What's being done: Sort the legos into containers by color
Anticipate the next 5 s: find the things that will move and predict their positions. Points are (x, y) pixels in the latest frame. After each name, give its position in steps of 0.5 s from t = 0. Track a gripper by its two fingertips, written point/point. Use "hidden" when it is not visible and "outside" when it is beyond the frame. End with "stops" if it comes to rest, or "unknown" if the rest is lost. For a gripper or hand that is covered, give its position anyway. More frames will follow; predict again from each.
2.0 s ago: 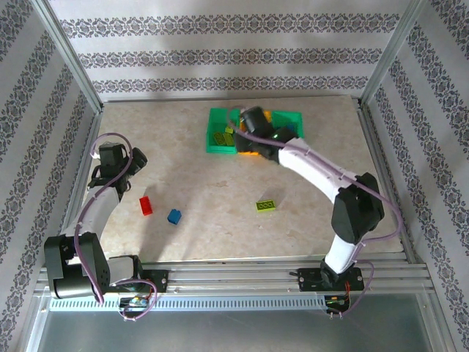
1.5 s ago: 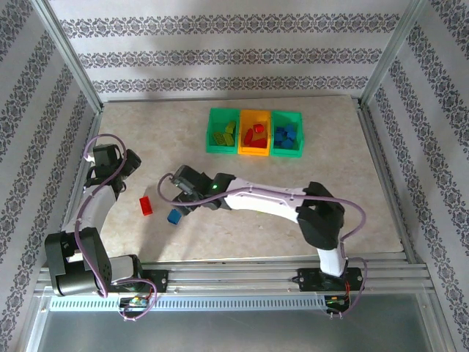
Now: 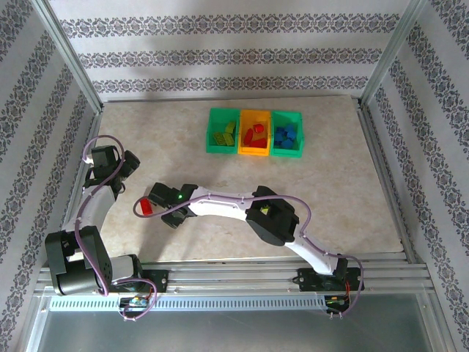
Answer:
robot's left gripper: (111, 178)/(130, 160) (112, 178)/(130, 160) (113, 178)/(131, 160) (121, 176)/(139, 159) (141, 171)/(160, 157) (157, 169)/(179, 161) (176, 169)/(200, 169) (206, 171)/(227, 182) (242, 186)/(254, 207) (254, 194)/(261, 215) (263, 198)/(266, 212)
robot's right gripper: (173, 219)/(180, 209) (194, 202)/(201, 196) (245, 148)/(255, 146) (280, 128)/(290, 129) (285, 122)/(294, 123) (282, 122)/(292, 123) (280, 122)/(293, 123) (281, 124)/(300, 126) (290, 135)/(316, 141) (299, 147)/(325, 156) (301, 148)/(327, 158)

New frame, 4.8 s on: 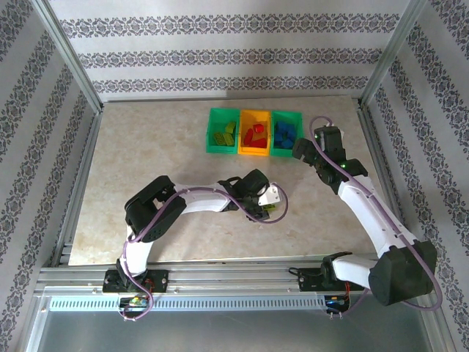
lime green lego brick: (266, 206) (266, 206) hidden hidden hidden hidden hidden (221, 131) stops
robot's left gripper: (261, 194)/(266, 213) (266, 203)/(267, 208) (260, 200)/(261, 206) (243, 178)/(246, 184) (219, 147)/(225, 151) (218, 132)/(224, 134) (220, 123)/(225, 124) (216, 121)/(225, 123) (214, 119)/(227, 121) (188, 120)/(214, 122) (148, 176)/(173, 171)
robot's right gripper: (302, 147)/(327, 157) (301, 148)/(327, 159) (300, 148)/(326, 159) (300, 154)/(324, 166) (297, 154)/(322, 166) (299, 152)/(324, 164) (300, 151)/(325, 163) (302, 151)/(327, 163) (303, 152)/(328, 164) (304, 154)/(329, 166) (305, 157)/(329, 170)

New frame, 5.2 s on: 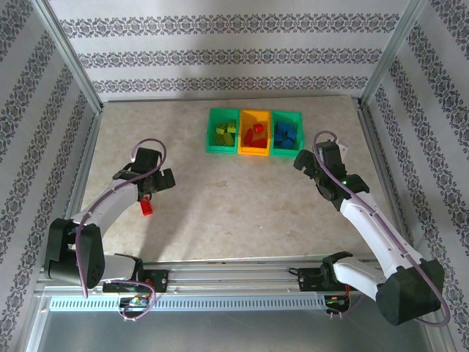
red lego brick: (146, 205) (146, 205) (146, 206) (145, 207) (150, 201) hidden hidden hidden hidden (253, 134) (252, 135)
robot's left gripper: (142, 187)/(167, 180) (136, 205)/(156, 197) (138, 212)/(152, 205) (140, 211)/(149, 207) (147, 202)/(154, 198) (178, 183)/(184, 180) (222, 153)/(229, 151) (243, 130)/(250, 129) (253, 129)/(261, 129) (252, 131)/(263, 132) (250, 112)/(264, 114)

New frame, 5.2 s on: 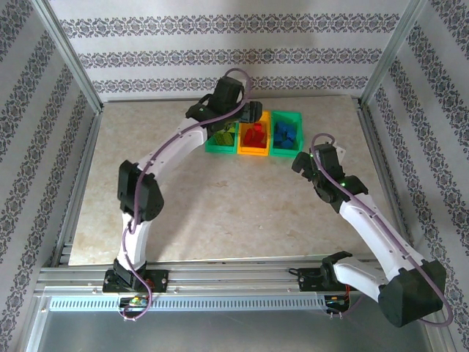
robot's left gripper: (238, 108)/(257, 110) (167, 132)/(194, 130) (119, 169)/(146, 161) (118, 170)/(144, 163) (127, 164)/(153, 160) (130, 165)/(156, 164) (130, 164)/(156, 164) (137, 161)/(162, 162) (144, 165)/(168, 167) stops
robot's right gripper: (302, 160)/(327, 173) (305, 160)/(330, 173) (308, 156)/(334, 168) (314, 151)/(341, 159) (314, 151)/(341, 157) (312, 152)/(339, 157) (310, 154)/(337, 158) (307, 157)/(334, 160) (303, 158)/(329, 160) stops

